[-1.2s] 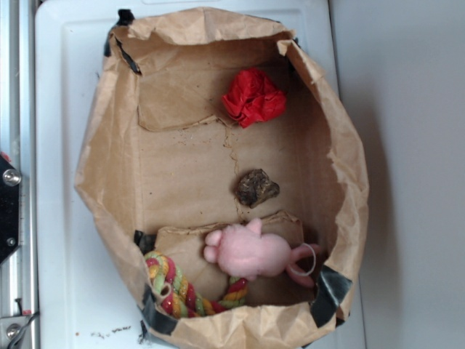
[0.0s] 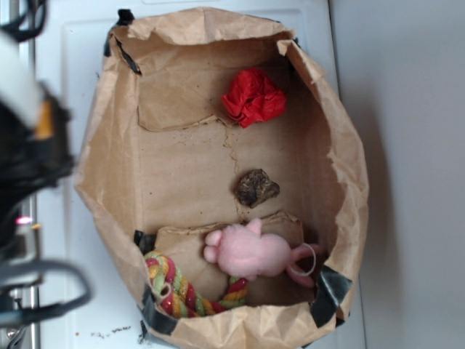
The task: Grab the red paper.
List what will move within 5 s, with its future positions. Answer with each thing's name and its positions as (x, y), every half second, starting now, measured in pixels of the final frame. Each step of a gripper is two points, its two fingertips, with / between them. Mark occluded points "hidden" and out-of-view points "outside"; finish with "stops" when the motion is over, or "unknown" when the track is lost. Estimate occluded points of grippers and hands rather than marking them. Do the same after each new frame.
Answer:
black robot gripper: outside outside outside (252, 218)/(247, 98) (253, 218)/(248, 98) (252, 210)/(247, 95) (247, 194)/(244, 87) (241, 176)/(239, 78) (239, 160)/(235, 62) (255, 153)/(243, 57) (270, 147)/(251, 52)

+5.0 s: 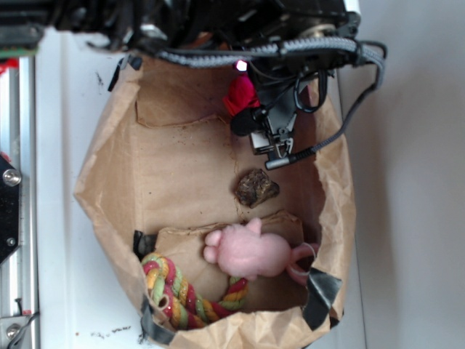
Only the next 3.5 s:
crumpled red paper: (254, 95) (253, 95) (252, 98) (253, 102) (255, 101) (249, 104) (238, 109) (232, 142)
black robot gripper: (270, 147)/(251, 52) (275, 151)/(257, 56) (277, 158)/(261, 65) (275, 165)/(263, 74) (275, 155)/(265, 82) (270, 143)/(262, 91) (259, 142)/(254, 98) (251, 174)/(248, 124)

